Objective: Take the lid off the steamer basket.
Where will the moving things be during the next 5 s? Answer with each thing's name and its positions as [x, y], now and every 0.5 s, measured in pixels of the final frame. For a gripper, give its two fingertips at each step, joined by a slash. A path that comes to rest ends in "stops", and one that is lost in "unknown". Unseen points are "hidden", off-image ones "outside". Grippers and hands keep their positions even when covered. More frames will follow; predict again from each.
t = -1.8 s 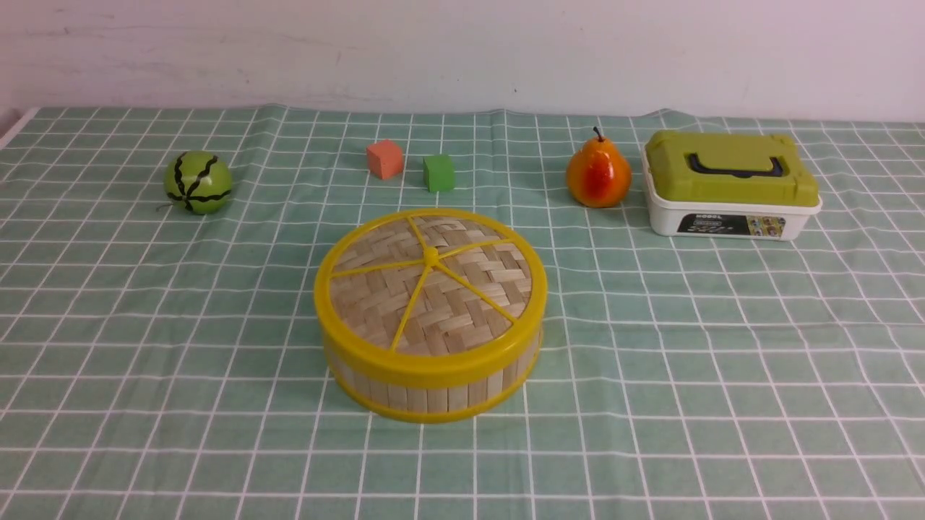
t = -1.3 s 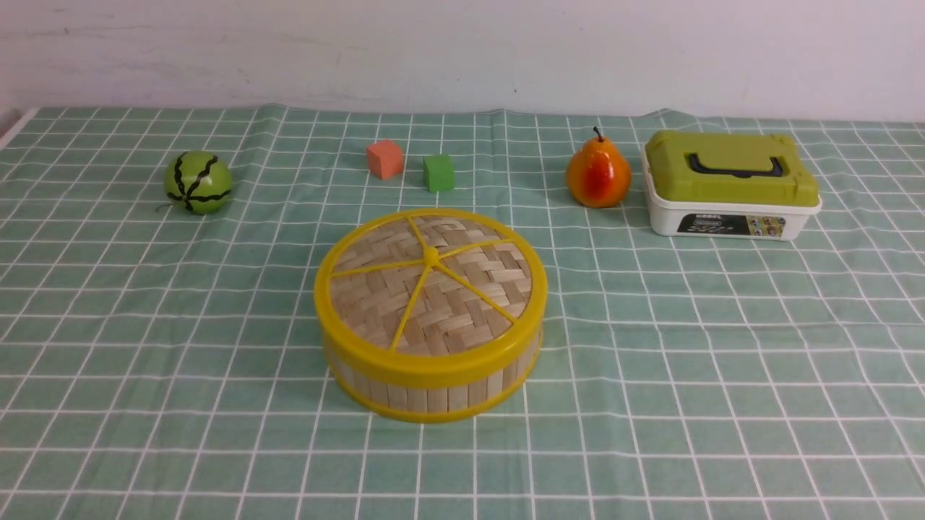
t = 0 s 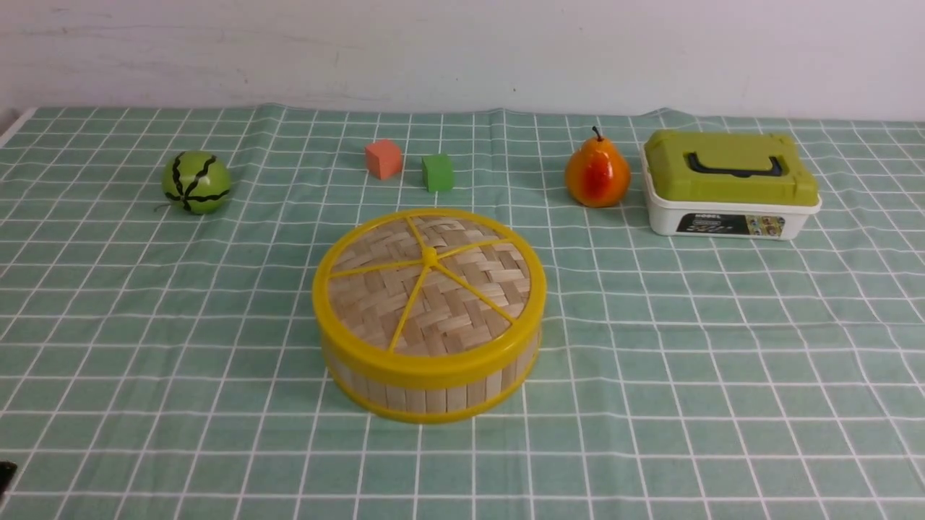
robot's left gripper: outside [89, 354]/[89, 354] [297, 313]/[297, 313] [403, 225]/[403, 225] [431, 237]/[448, 237] [418, 257]/[454, 263] [415, 251]/[450, 258] [425, 252]/[443, 256] [406, 209]/[445, 215] [423, 250]/[463, 254] [421, 223]/[462, 226]

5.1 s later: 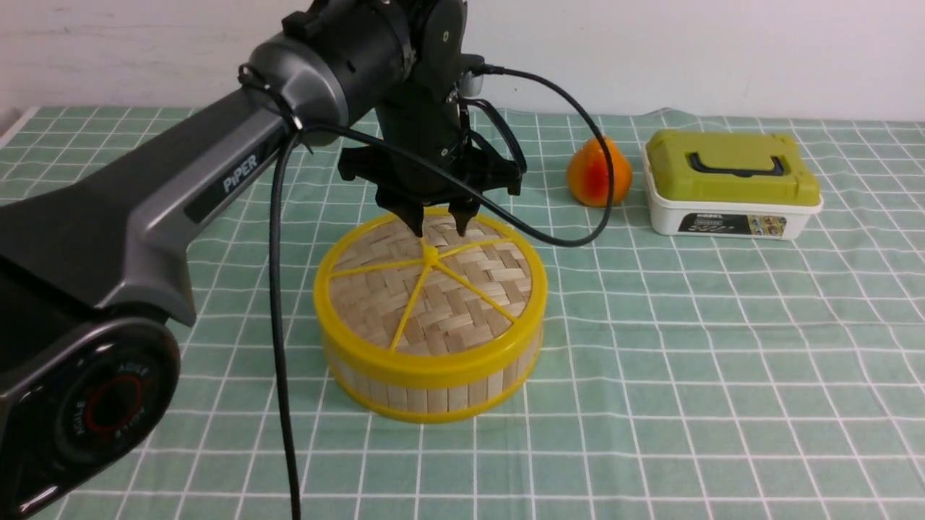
yellow-rimmed woven steamer lid: [431, 293] [431, 293] [431, 293] [431, 293] [431, 293] [431, 293] [431, 293] [426, 258] [331, 223] [189, 318] [182, 376]
robot's left gripper: [423, 221]/[464, 224] [417, 243]/[458, 246] [411, 254]/[451, 259] [422, 253]/[443, 255] [425, 252]/[444, 254] [421, 255]/[453, 257] [426, 255]/[444, 256] [432, 237]/[445, 238] [334, 125]/[349, 124] [165, 312]/[181, 311] [179, 330]/[197, 330]

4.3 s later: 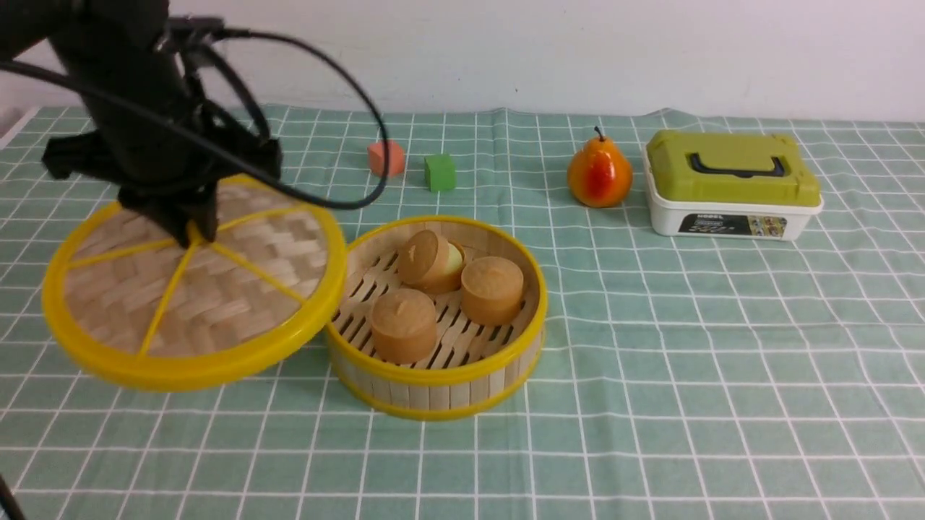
yellow-rimmed woven steamer lid: [195, 280] [182, 360] [183, 382] stops
robot's left gripper: [184, 234]/[201, 234] [180, 322]/[195, 322] [143, 297]/[179, 298] [148, 219]/[164, 218] outside outside outside outside outside stops

